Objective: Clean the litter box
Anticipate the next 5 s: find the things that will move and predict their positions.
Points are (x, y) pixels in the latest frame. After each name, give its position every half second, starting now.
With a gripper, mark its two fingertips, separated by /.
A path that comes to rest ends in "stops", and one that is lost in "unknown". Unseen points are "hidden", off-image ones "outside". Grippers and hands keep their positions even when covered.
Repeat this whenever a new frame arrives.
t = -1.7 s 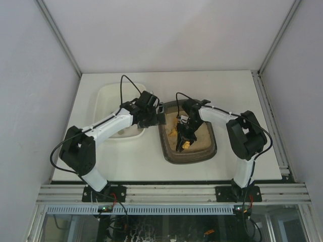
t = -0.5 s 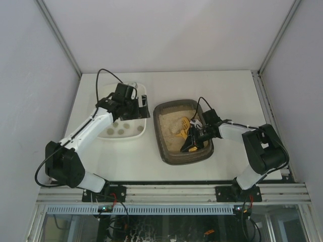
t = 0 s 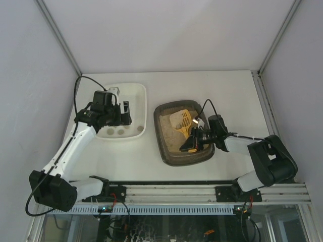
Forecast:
yellow slotted litter scoop: (185, 126) (187, 120) (185, 125) (185, 129) (189, 133) (189, 139) (189, 142) (190, 145) (192, 144) (197, 139) (193, 142)
dark brown litter box with sand: (184, 133) (184, 134) (183, 138) (182, 144) (182, 148) stops
small grey litter clump: hidden (184, 119) (181, 124) (181, 128) (185, 132) (185, 137) (185, 140) (182, 140) (185, 138) (193, 132) (190, 136)
robot's left gripper: (114, 121)/(131, 121) (105, 131)/(123, 131) (104, 133)/(121, 133) (104, 135)/(120, 135) stops
robot's right gripper: (180, 149)/(181, 150) (179, 146)/(180, 146) (173, 148)/(173, 149) (170, 153)/(170, 154) (179, 157)/(180, 158) (181, 164)/(182, 164) (181, 168)/(182, 169) (180, 171)/(181, 171) (181, 169)/(182, 170) (184, 164)/(185, 165) (181, 166)/(181, 167)

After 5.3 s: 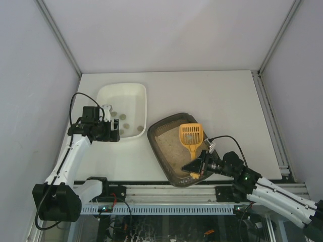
yellow slotted litter scoop: (192, 143) (190, 143) (186, 138) (144, 116) (125, 100) (127, 104) (132, 104) (169, 98) (193, 114) (192, 132) (182, 143)
small grey litter clump: (189, 137) (186, 139) (187, 136) (144, 114) (122, 116) hidden hidden hidden hidden hidden hidden
robot's left gripper: (104, 138)/(119, 138) (106, 137)/(120, 138) (104, 137)/(118, 137) (84, 125)/(97, 118) (78, 137)/(91, 129) (75, 141)/(90, 133) (73, 143)/(88, 134) (99, 121)/(116, 122) (136, 123)/(151, 131) (148, 130)/(163, 134) (144, 122)/(159, 125)
robot's right gripper: (181, 169)/(181, 170) (181, 173)/(181, 173) (178, 168)/(179, 168) (133, 138)/(135, 137) (131, 126)/(133, 125) (142, 123)/(143, 122) (145, 122)/(146, 121) (167, 118)/(169, 117) (189, 147)/(191, 147) (183, 159)/(185, 160) (180, 168)/(182, 169)

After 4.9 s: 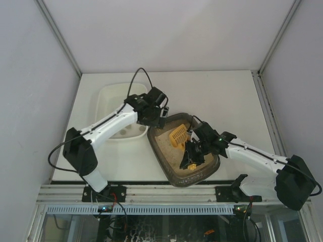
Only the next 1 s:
yellow slotted litter scoop: (182, 143) (178, 147) (178, 148)
robot's left gripper: (146, 124)/(161, 128) (133, 120)/(149, 121) (125, 114)/(141, 116)
robot's right gripper: (181, 168)/(182, 168) (177, 167)/(190, 168) (178, 159)/(196, 156)

